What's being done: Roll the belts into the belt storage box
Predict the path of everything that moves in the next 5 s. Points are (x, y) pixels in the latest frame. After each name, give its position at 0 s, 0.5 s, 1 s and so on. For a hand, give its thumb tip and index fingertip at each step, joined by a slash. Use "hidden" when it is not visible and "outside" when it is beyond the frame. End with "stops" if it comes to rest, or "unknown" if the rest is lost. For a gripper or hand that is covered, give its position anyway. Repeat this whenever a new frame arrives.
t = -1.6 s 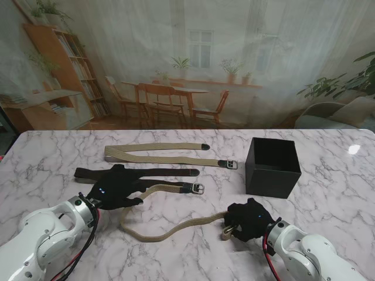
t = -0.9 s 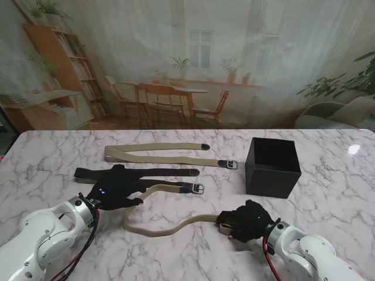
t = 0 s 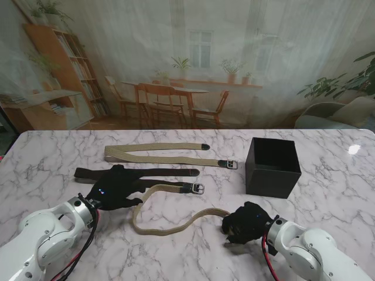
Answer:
tan woven belt: (183, 217) (185, 217) (187, 217) (188, 217) (188, 217) (189, 218) (192, 220) stops
left hand: (142, 201)/(145, 190) (141, 201)/(145, 190) (141, 201)/(145, 190) (141, 202)/(144, 190) (141, 202)/(144, 190) (141, 202)/(144, 190) (140, 203)/(143, 191) (140, 203)/(143, 191) (140, 204)/(144, 191) (144, 209)/(149, 194) (153, 219)/(162, 200)
right hand: (227, 239)/(224, 231) (234, 236)/(223, 229) (239, 234)/(224, 228) (241, 235)/(225, 228) (239, 236)/(224, 228) (237, 237)/(224, 229) (234, 240)/(224, 226) (230, 238)/(222, 221) (228, 237)/(220, 220) (228, 236)/(219, 219) (228, 235)/(216, 218)

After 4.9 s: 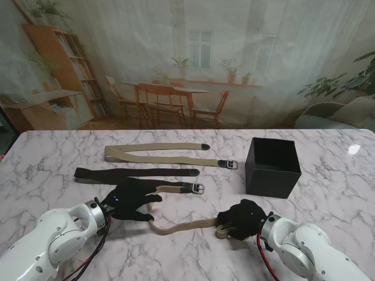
right hand: (228, 235)/(217, 220) (227, 235)/(213, 213) (227, 234)/(208, 206) (225, 234)/(208, 212) (223, 233)/(211, 218) (222, 229)/(215, 216) (222, 226)/(217, 210) (221, 227)/(215, 208) (220, 228)/(213, 205) (220, 232)/(214, 204) (221, 233)/(218, 202)

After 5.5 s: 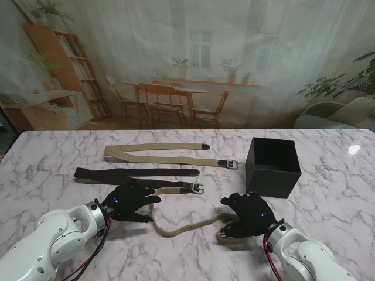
tan woven belt: (199, 221) (199, 221) (200, 221) (201, 218) (202, 216) (203, 217) (203, 218) (205, 219) (206, 221) (207, 219) (208, 216)
right hand: (221, 234)/(221, 201) (233, 246)/(226, 212) (232, 240)/(227, 216) (231, 233)/(225, 213) (230, 230)/(221, 211) (228, 232)/(224, 225) (233, 236)/(223, 221) (237, 234)/(225, 222) (235, 239)/(227, 225) (233, 235)/(223, 220) (231, 229)/(217, 214)

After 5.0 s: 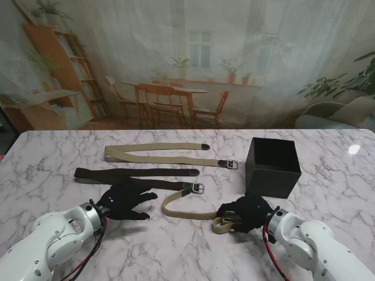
tan woven belt: (208, 216) (209, 215) (210, 215) (211, 214) (210, 215) (210, 216) (210, 217) (210, 217) (211, 217) (213, 219) (215, 223)
right hand: (231, 229)/(217, 214) (230, 225)/(216, 213) (228, 221)/(214, 212) (226, 217)/(213, 211) (229, 220)/(224, 227) (232, 226)/(221, 225) (236, 232)/(218, 224) (238, 236)/(217, 223) (244, 232)/(219, 224) (245, 233)/(221, 226) (240, 236)/(222, 230)

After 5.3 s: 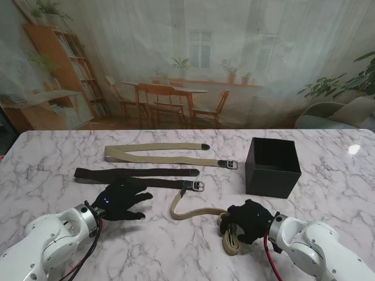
tan woven belt: (216, 225) (216, 224) (217, 225) (219, 225) (221, 223) (223, 221) (224, 223) (227, 225) (233, 224) (230, 228) (227, 228)
right hand: (238, 238)/(223, 232) (233, 237)/(222, 226) (233, 238)/(223, 225) (231, 237)/(222, 221) (228, 234)/(215, 215) (225, 229)/(213, 219) (227, 234)/(220, 232) (231, 242)/(222, 233) (241, 234)/(224, 227) (240, 239)/(223, 234) (236, 242)/(221, 236)

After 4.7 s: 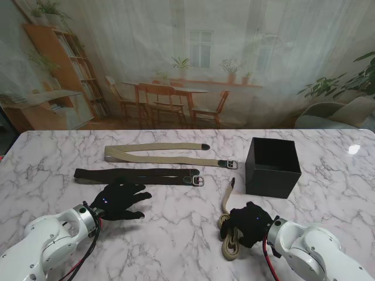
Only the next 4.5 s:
tan woven belt: (229, 229) (229, 226) (230, 224) (230, 223) (230, 222) (230, 222) (230, 223) (230, 223) (231, 222) (236, 217)
right hand: (240, 241)/(223, 237) (236, 239)/(223, 230) (234, 236)/(227, 219) (231, 236)/(224, 209) (230, 236)/(223, 203) (230, 236)/(227, 208) (229, 235)/(227, 211) (230, 234)/(227, 212) (231, 234)/(228, 211) (236, 229)/(234, 205)

